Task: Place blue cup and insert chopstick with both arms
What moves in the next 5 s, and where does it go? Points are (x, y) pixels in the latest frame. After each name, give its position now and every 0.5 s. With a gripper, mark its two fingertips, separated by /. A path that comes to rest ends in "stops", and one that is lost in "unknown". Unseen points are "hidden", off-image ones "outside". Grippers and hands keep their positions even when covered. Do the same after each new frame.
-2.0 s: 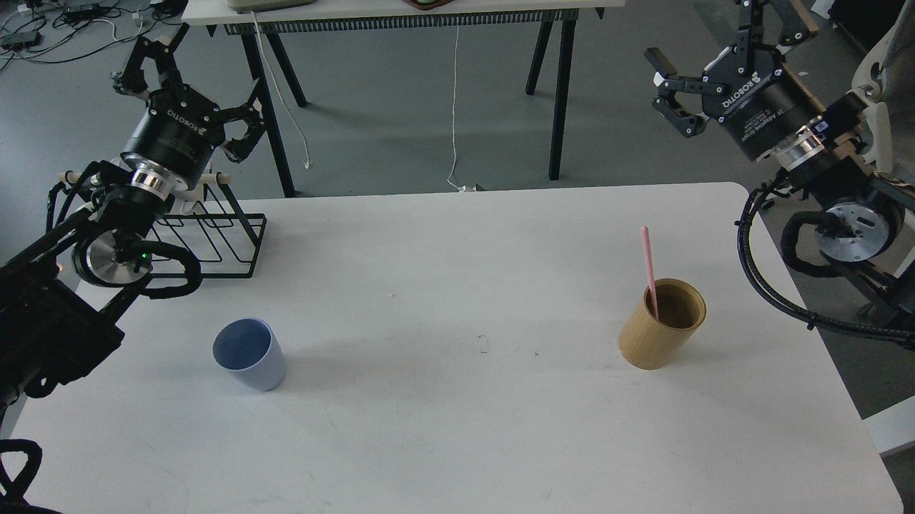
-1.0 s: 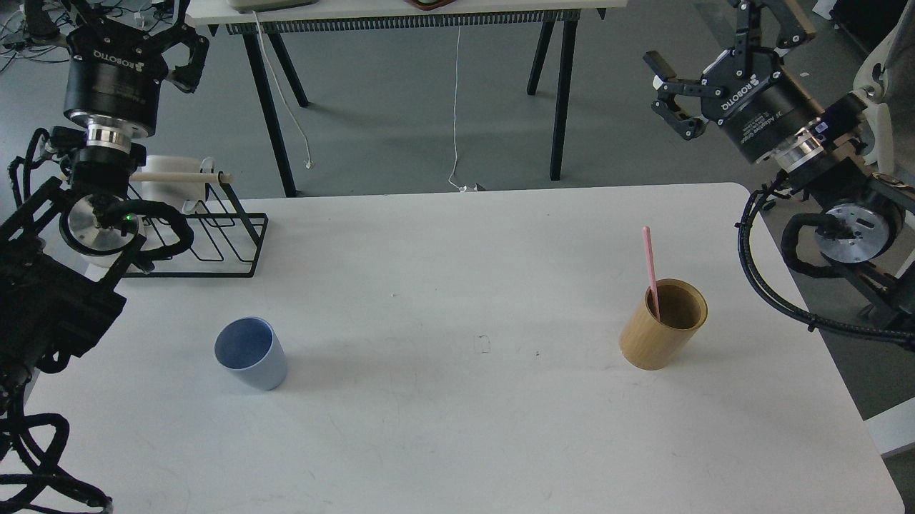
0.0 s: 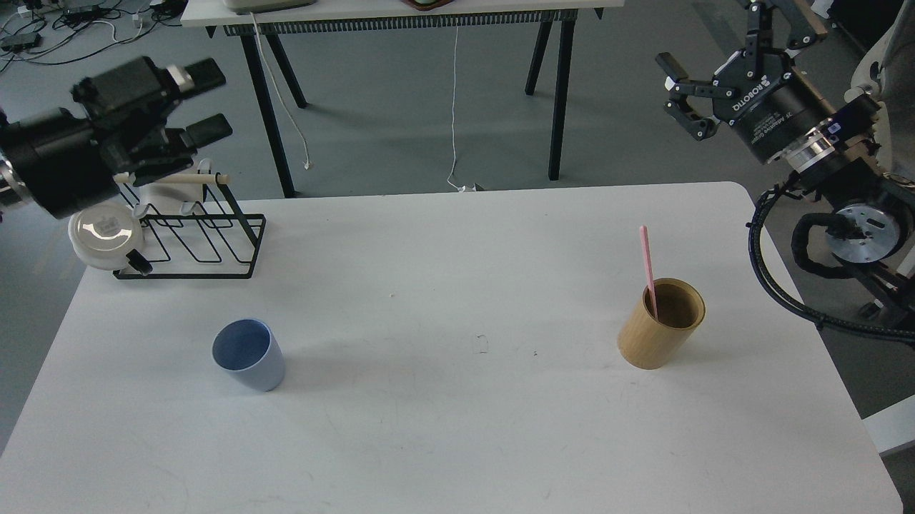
blue cup: (249, 354) (249, 354) (249, 354) (249, 354) (249, 354) (249, 354) (248, 355) (246, 355) (316, 311) (387, 268) (452, 283)
robot's left gripper: (226, 93)/(226, 136) (258, 266)/(225, 268) (252, 264)/(221, 273) (229, 312)/(187, 295) (225, 322)/(182, 307) (234, 337)/(192, 325) (231, 340)/(203, 333) (210, 347)/(206, 346) (186, 337)/(185, 336) (319, 241)/(318, 241) (461, 267)/(460, 265)
robot's right gripper: outside/(664, 49) outside/(679, 55) outside/(681, 59) outside/(676, 65) (739, 2)/(679, 69) (739, 4)/(678, 71) (743, 2)/(682, 69) (741, 8)/(681, 75) (746, 9)/(685, 75) outside/(904, 40) outside

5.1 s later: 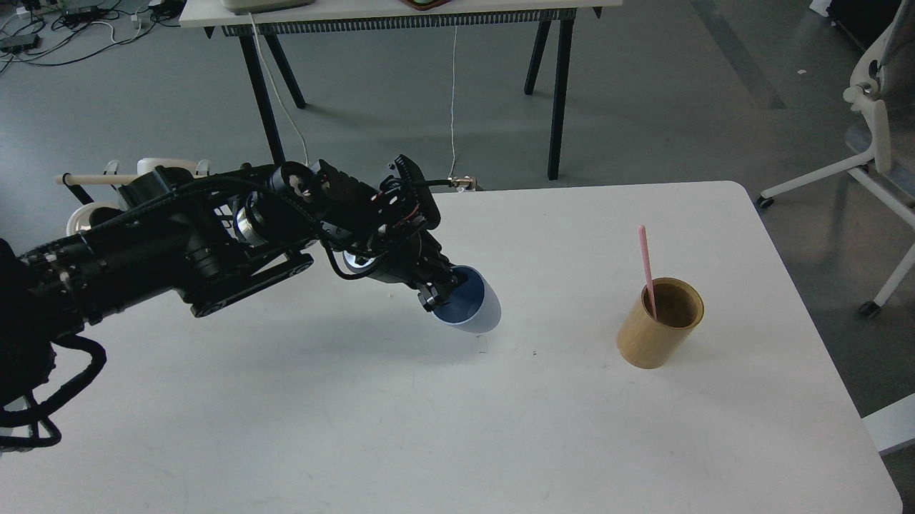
blue cup: (466, 298) (465, 323) (465, 338) (469, 346) (460, 337) stops
robot's left gripper: (461, 279)/(460, 277) (468, 297)/(467, 293) (469, 319)/(468, 309) (464, 319)/(461, 296) (479, 202)/(454, 179) (341, 12)/(333, 40) outside/(241, 30) (207, 27)/(231, 71) (215, 48)/(238, 92) (216, 53)/(239, 97) (217, 68)/(240, 112)
robot's right gripper: outside outside outside outside outside (787, 81)/(781, 132) (690, 241)/(728, 223) (647, 238)/(685, 219) (624, 259)/(660, 240) (630, 275)/(653, 261) (629, 275)/(644, 265)

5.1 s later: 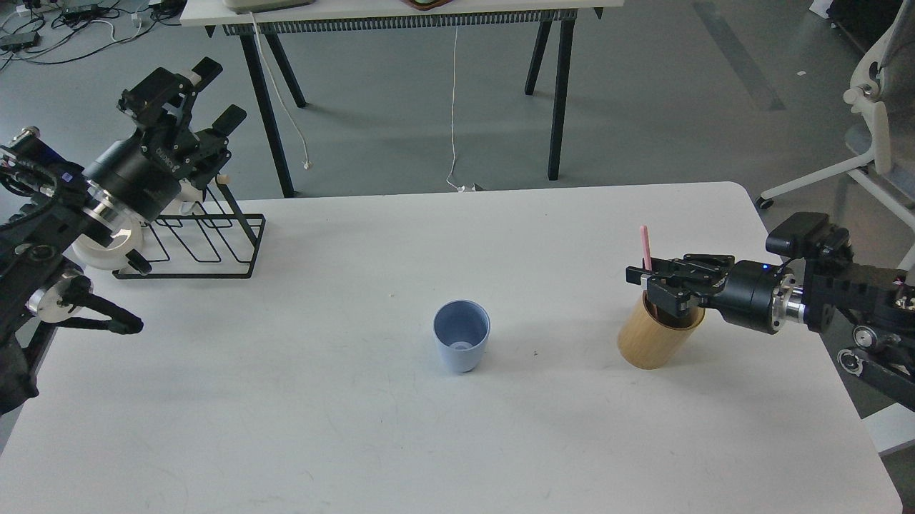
pink chopstick: (652, 288) (650, 290) (650, 289) (652, 279) (658, 248) (655, 196) (564, 201) (461, 241) (446, 263) (439, 287) (435, 303)
robot's left gripper: (217, 69)/(240, 113) (217, 74)/(240, 118) (217, 75)/(240, 119) (217, 76)/(240, 120) (218, 78)/(240, 122) (218, 91)/(240, 134) (204, 153)/(223, 195) (192, 177)/(210, 219) stops
robot's right gripper: (627, 273)/(641, 264) (628, 270)/(638, 264) (634, 268)/(640, 264) (638, 265)/(642, 263) (654, 230)/(658, 228) (657, 160)/(659, 159) (527, 124)/(529, 122) (449, 218)/(451, 216) (428, 242)/(431, 239) (426, 258)/(434, 248) (432, 222)/(465, 189)

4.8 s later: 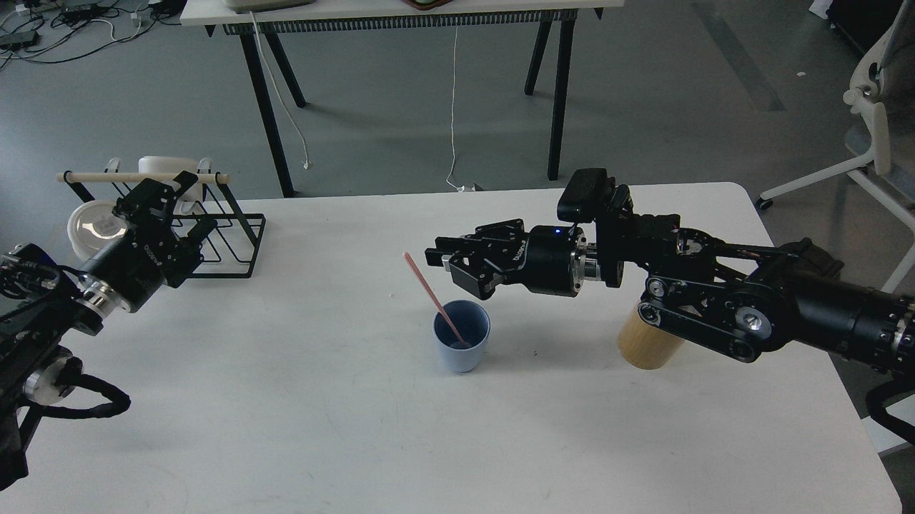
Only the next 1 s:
robot's left gripper: (193, 180)/(211, 222) (204, 165)/(224, 207) (204, 129)/(230, 173)
robot's right gripper: (424, 260)/(441, 241) (488, 125)/(524, 112) (700, 56)/(662, 118)

